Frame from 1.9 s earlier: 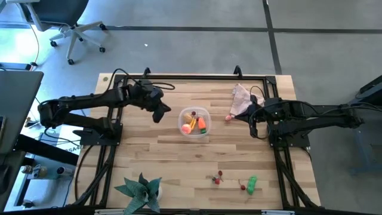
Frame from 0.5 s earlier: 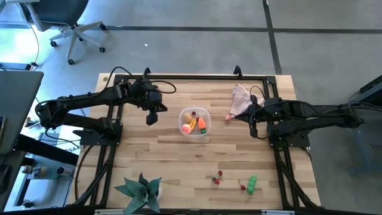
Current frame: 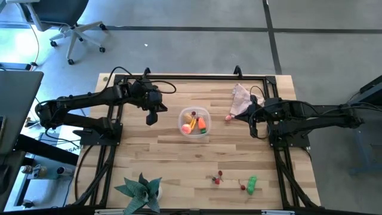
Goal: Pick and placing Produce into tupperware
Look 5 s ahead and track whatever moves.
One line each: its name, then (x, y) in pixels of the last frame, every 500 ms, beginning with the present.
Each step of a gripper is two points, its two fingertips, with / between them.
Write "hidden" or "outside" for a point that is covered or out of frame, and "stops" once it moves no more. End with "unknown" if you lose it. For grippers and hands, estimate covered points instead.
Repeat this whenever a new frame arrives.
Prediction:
robot's right gripper: (235, 118)/(235, 118) (234, 117)/(234, 117) (233, 114)/(233, 114) (234, 93)/(234, 93) (230, 100)/(232, 98) (226, 112)/(229, 108) (228, 120)/(232, 116) (226, 119)/(230, 115) stops

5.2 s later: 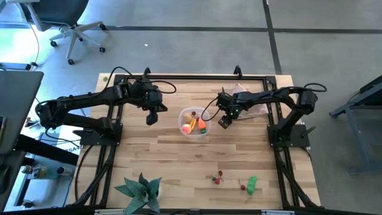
robot's right gripper: (225, 122)/(229, 118) (226, 122)/(229, 118) (226, 121)/(229, 118) (220, 117)/(223, 113) (208, 111)/(210, 107) (198, 119)/(199, 115) stops

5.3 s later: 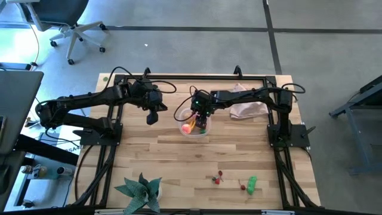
robot's right gripper: (196, 121)/(198, 116) (203, 116)/(205, 110) (222, 129)/(226, 122) (228, 155)/(234, 150) (220, 174)/(226, 171) (218, 174)/(225, 171) (218, 173)/(225, 171) (217, 175)/(224, 172) stops

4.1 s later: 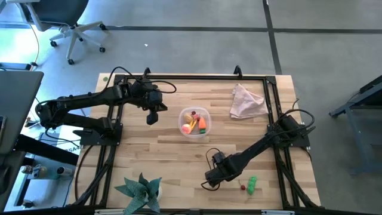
robot's right gripper: (218, 175)/(223, 173) (218, 174)/(222, 172) (218, 173)/(221, 172) (218, 173)/(220, 172) (217, 169)/(219, 167) (202, 143)/(204, 141) (198, 114)/(199, 113) (200, 116)/(201, 114) stops

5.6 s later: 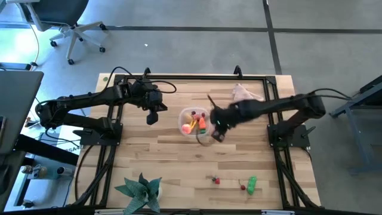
robot's right gripper: (217, 129)/(219, 125) (239, 153)/(243, 150) (257, 171)/(262, 170) (254, 178)/(259, 177) (246, 184)/(251, 183) (251, 188)/(256, 187) (242, 184)/(247, 184) (242, 184)/(246, 184) (248, 183)/(253, 184) stops

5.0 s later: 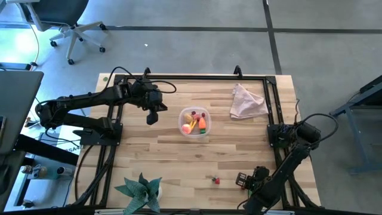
robot's right gripper: (251, 182)/(256, 184) (250, 182)/(257, 185) (250, 180)/(258, 184) (248, 179)/(255, 182) (248, 179)/(255, 182) (247, 179)/(254, 182) (247, 179)/(253, 181) (247, 176)/(253, 178) (241, 166)/(247, 167) (224, 146)/(230, 145) (201, 118)/(207, 116)

